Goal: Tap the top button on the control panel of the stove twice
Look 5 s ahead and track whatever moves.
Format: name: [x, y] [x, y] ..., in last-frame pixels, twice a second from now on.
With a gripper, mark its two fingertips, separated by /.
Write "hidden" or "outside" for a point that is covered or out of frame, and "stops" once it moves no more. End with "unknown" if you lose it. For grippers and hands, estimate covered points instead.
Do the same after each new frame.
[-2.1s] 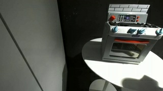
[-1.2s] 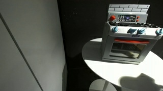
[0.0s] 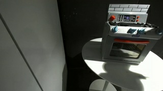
black robot gripper: outside [157, 21]/[162, 23] [156, 21]/[162, 23] [155, 21]/[162, 23] [151, 20]/[161, 22] [145, 19]/[157, 21] [140, 20]/[152, 22] [138, 20]/[150, 22] [137, 20]/[149, 22] [135, 20]/[148, 22] [134, 20]/[147, 23]

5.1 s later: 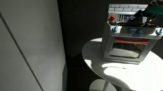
black robot gripper: [134, 20]/[146, 23] [135, 19]/[148, 22] [139, 18]/[152, 21] [143, 17]/[155, 20] [143, 18]/[156, 20] [142, 19]/[154, 21] [140, 19]/[152, 21] [139, 20]/[151, 22] [138, 20]/[151, 22] stops

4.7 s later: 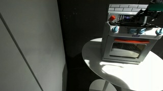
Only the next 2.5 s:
black robot gripper: [136, 19]/[148, 22] [138, 19]/[150, 21] [142, 17]/[155, 19] outside outside outside

